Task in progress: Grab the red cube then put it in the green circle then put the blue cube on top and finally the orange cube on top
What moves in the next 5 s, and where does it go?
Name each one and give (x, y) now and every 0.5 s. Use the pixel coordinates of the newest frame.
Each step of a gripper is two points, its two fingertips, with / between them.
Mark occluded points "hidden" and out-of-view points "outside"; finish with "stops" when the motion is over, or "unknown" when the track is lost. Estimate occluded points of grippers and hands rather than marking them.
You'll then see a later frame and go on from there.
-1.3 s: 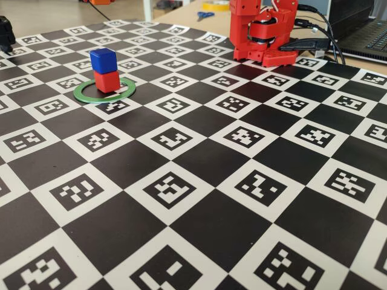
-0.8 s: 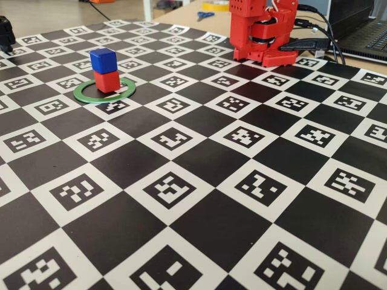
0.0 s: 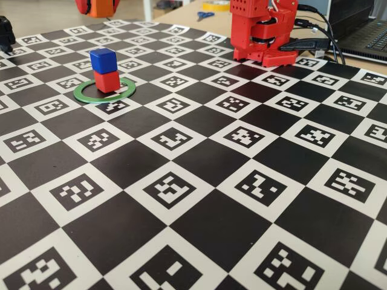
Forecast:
orange cube: (102, 6) (103, 23) (103, 36) (102, 38) (101, 39) (100, 40) stops
red robot gripper: (85, 14)/(114, 13) (88, 32)/(114, 30) (89, 46)/(115, 43) (88, 48)/(114, 45) (87, 49)/(113, 46) (86, 50)/(112, 48) (60, 45)/(114, 49) (56, 28)/(115, 38) outside outside outside

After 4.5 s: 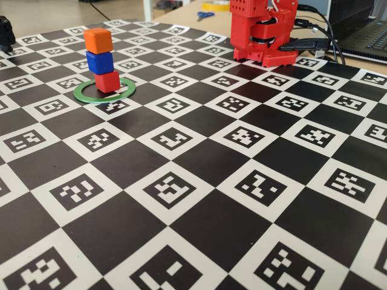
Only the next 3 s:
red robot gripper: outside outside outside (201, 38)/(198, 37) (208, 64)/(204, 63) (209, 71)/(206, 69) (209, 72)/(206, 70)

